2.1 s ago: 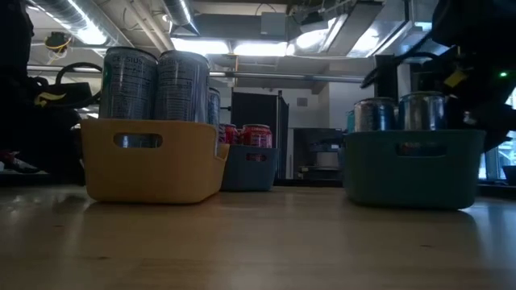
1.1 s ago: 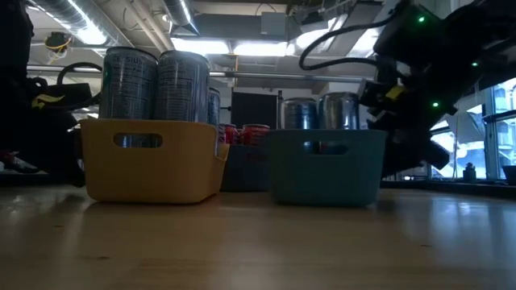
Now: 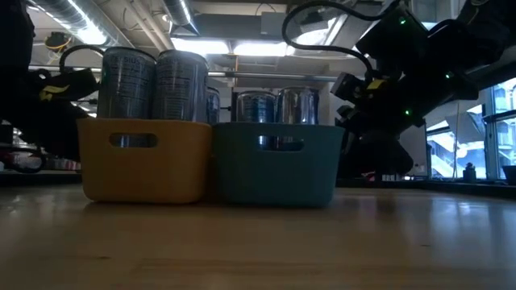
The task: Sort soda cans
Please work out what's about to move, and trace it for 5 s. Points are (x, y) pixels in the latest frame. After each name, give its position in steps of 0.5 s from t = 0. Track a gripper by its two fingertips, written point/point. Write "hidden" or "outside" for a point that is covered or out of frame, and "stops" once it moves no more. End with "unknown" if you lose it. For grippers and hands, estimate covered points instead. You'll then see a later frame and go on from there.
robot's right gripper: (319, 178)/(315, 164) (327, 157)/(323, 147) (297, 94)/(306, 100) (284, 130)/(300, 138) (274, 152)/(291, 161) (274, 152)/(288, 160) (276, 153)/(288, 160) (281, 156)/(286, 158) (290, 155)/(291, 155) (329, 155)/(330, 155) (374, 153)/(374, 153)

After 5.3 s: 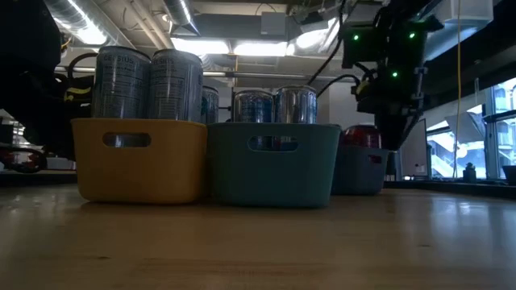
dark blue basket of red cola cans: (349, 170) (349, 170) (349, 170) (349, 170) (349, 170) (352, 170) (360, 170) (374, 167) (390, 163) (401, 161) (393, 168)
robot's right gripper: (393, 149)/(394, 149) (402, 147)/(403, 147) (355, 139)/(361, 140) (365, 145)/(359, 139) (376, 163)/(367, 156) (371, 165)/(368, 161) (364, 159)/(364, 159) (381, 155)/(381, 155) (411, 143)/(411, 143) (412, 136)/(411, 137) (404, 116)/(396, 126)

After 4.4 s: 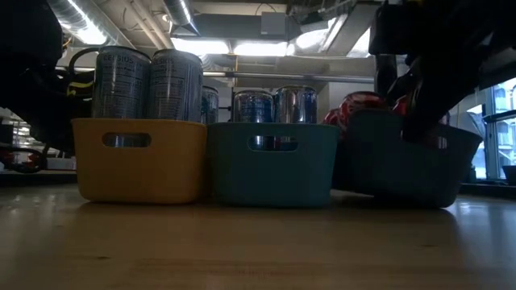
dark blue basket of red cola cans: (403, 160) (393, 168) stops
robot's left gripper: (110, 166)/(119, 167) (109, 166)/(119, 167) (109, 166)/(118, 168) (94, 151)/(99, 152) (116, 103)/(117, 95) (134, 35)/(134, 34) (132, 43)/(132, 43) (135, 74)/(135, 74) stops
robot's right gripper: (412, 137)/(412, 138) (410, 124)/(403, 130) (417, 78)/(406, 91) (373, 42)/(367, 53) (354, 48)/(349, 58) (348, 51)/(347, 52) (386, 56)/(386, 57) (403, 68)/(403, 69) (404, 80)/(403, 81) stops

